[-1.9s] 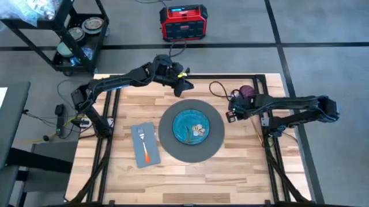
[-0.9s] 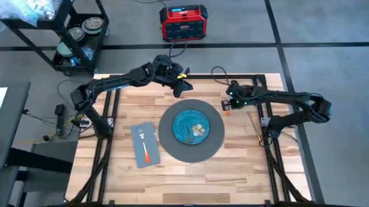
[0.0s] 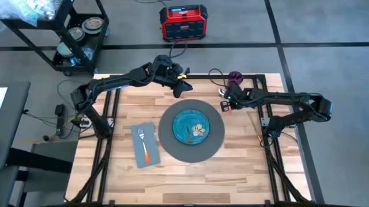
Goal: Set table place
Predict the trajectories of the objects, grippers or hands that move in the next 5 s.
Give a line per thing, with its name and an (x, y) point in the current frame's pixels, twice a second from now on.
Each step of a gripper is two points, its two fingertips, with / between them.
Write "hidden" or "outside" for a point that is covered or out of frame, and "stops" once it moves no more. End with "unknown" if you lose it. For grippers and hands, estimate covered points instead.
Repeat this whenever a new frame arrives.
spoon with orange handle: (225, 102) (225, 102) (225, 102) (225, 102) hidden hidden hidden (225, 111) (225, 111) (224, 112) hidden
right gripper: (226, 87)/(241, 89) (226, 89)/(240, 91) (226, 90)/(239, 92) (225, 95)/(235, 96) (224, 104)/(231, 104) (225, 108)/(229, 108) (224, 109)/(228, 109) (224, 110)/(228, 110) (223, 111)/(227, 111) (222, 112)/(226, 112) (222, 115)/(226, 115)

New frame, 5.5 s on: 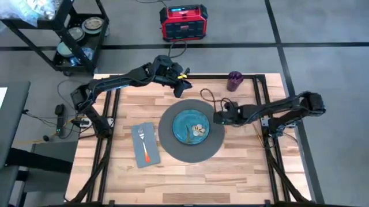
right gripper: (221, 118)/(225, 118) (217, 124)/(221, 124) (216, 126)/(220, 126) (216, 126)/(220, 126) (214, 124)/(219, 124) (214, 124)/(219, 124) (216, 124)/(220, 124) (217, 124)/(221, 123) (218, 124)/(222, 123) (216, 124)/(220, 123) (215, 126)/(219, 124)

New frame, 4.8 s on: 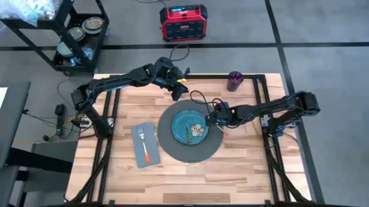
left gripper: (188, 91)/(184, 93) (187, 92)/(183, 94) (185, 94)/(181, 96) (183, 96)/(179, 98) (183, 96)/(179, 98) (183, 96)/(179, 98) (184, 95)/(180, 97) (184, 95)/(180, 97) (184, 95)/(180, 97) (182, 107)/(178, 109) (179, 122)/(175, 123)
right gripper: (215, 125)/(219, 123) (216, 127)/(219, 125) (216, 128)/(219, 126) (216, 128)/(219, 126) (216, 129)/(218, 127) (214, 128)/(217, 126) (212, 127)/(215, 126) (211, 128)/(215, 128) (212, 130)/(216, 130) stops

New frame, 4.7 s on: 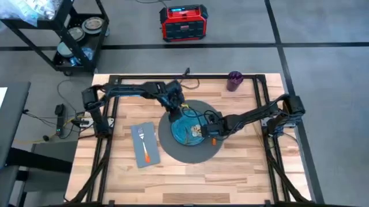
left gripper: (181, 116)/(177, 117) (178, 126)/(174, 127) (172, 124)/(168, 125) (173, 118)/(168, 119) (175, 113)/(171, 114) (176, 113)/(172, 114) (178, 113)/(174, 114) (184, 113)/(180, 114) (191, 112)/(186, 113) (201, 112)/(196, 114) (225, 113)/(221, 115)
right gripper: (212, 131)/(216, 131) (212, 132)/(216, 132) (211, 132)/(216, 132) (213, 131)/(221, 131) (228, 131)/(235, 133) (231, 136)/(238, 138) (233, 139)/(240, 141) (233, 134)/(239, 137) (232, 129)/(239, 132) (233, 124)/(240, 128) (237, 121)/(244, 125)

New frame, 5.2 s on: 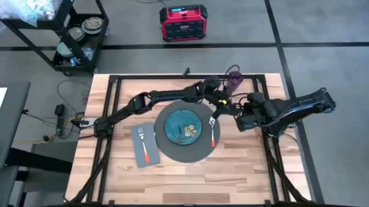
left gripper: (235, 114)/(231, 116) (231, 115)/(227, 116) (205, 106)/(200, 107) (198, 104)/(193, 105) stops
right gripper: (239, 120)/(246, 124) (238, 118)/(245, 122) (234, 120)/(241, 123) (239, 124)/(246, 123) (246, 127)/(253, 123) (249, 130)/(256, 124) (250, 132)/(257, 125) (251, 132)/(258, 126) (252, 132)/(258, 127) stops

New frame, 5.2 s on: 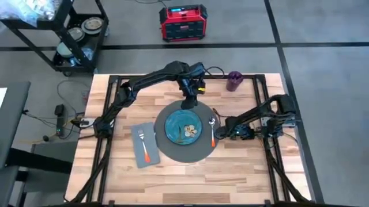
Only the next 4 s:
left gripper: (197, 104)/(192, 105) (197, 104)/(192, 105) (197, 104)/(192, 105) (197, 104)/(192, 105) (196, 95)/(191, 96) (195, 86)/(191, 86) (195, 83)/(191, 83) stops
right gripper: (253, 135)/(258, 130) (253, 133)/(258, 130) (253, 130)/(257, 128) (254, 128)/(257, 126) (254, 126)/(257, 125) (254, 125)/(257, 124) (254, 125)/(258, 124) (255, 128)/(258, 127) (257, 131)/(260, 129)

